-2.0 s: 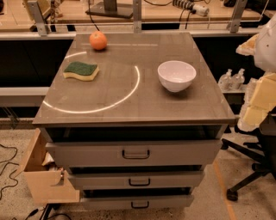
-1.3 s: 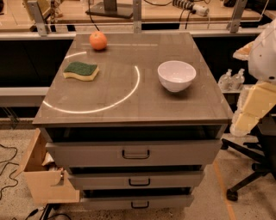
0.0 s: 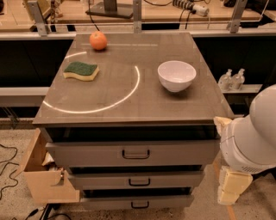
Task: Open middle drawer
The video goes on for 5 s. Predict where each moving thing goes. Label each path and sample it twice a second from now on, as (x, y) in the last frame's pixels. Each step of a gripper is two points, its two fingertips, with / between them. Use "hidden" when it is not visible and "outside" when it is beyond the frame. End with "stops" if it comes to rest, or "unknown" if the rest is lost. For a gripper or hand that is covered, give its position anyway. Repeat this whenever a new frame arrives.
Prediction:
gripper: (216, 119)/(225, 202) (215, 125)/(226, 207) (213, 144)/(229, 218) (205, 160)/(221, 218) (197, 170)/(211, 218) (189, 175)/(203, 218) (184, 176)/(197, 218) (170, 176)/(180, 218) (162, 176)/(172, 218) (157, 177)/(166, 218) (149, 178)/(159, 218)

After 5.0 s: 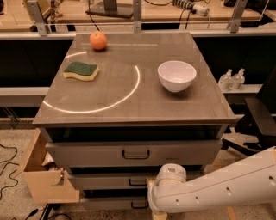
gray drawer with black handle: (137, 179) (137, 179) (137, 179) (137, 179) (137, 179) (137, 182) (137, 186) (137, 187) (137, 188) (137, 192) (137, 192)
gripper: (149, 178)/(159, 218) (143, 179)/(153, 218) (140, 179)/(148, 218) (139, 179)/(146, 218) (138, 180)/(144, 218) (139, 186)/(143, 209) (140, 192)/(141, 199) (140, 194)/(142, 200) (140, 196)/(142, 202) (141, 205)/(143, 211) (141, 206)/(143, 213)

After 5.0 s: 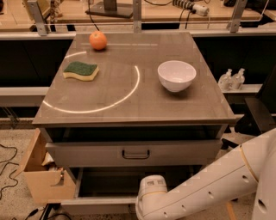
gripper: (141, 206)/(143, 213) (141, 205)/(143, 211) (141, 205)/(143, 211) (142, 204)/(143, 210) (142, 204)/(144, 210) (142, 203)/(144, 208) (142, 200)/(144, 206) (146, 188)/(148, 193) (151, 174)/(152, 179) (157, 176)/(159, 180) (169, 191)/(171, 195)

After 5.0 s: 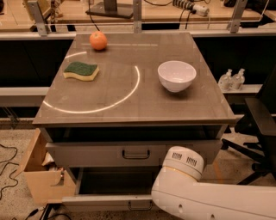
gripper: (169, 191)/(171, 195) (171, 189)/(173, 193) (176, 184)/(178, 188) (174, 184)/(176, 189) (173, 184)/(174, 189) (172, 184)/(173, 189) (171, 182)/(172, 187) (170, 183)/(172, 187) (169, 185)/(171, 190) (168, 189)/(170, 194) (168, 192)/(169, 197)

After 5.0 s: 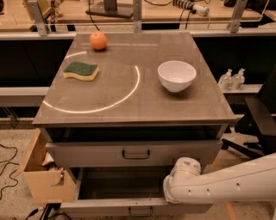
gray drawer with black handle: (137, 194) (137, 195) (137, 198) (137, 204) (137, 205) stops
gripper: (168, 192)/(169, 197) (169, 196)/(171, 200) (174, 205)/(176, 208) (173, 213)/(176, 216) (173, 214)/(176, 217) (174, 214)/(178, 216) (179, 218)/(182, 218) stops

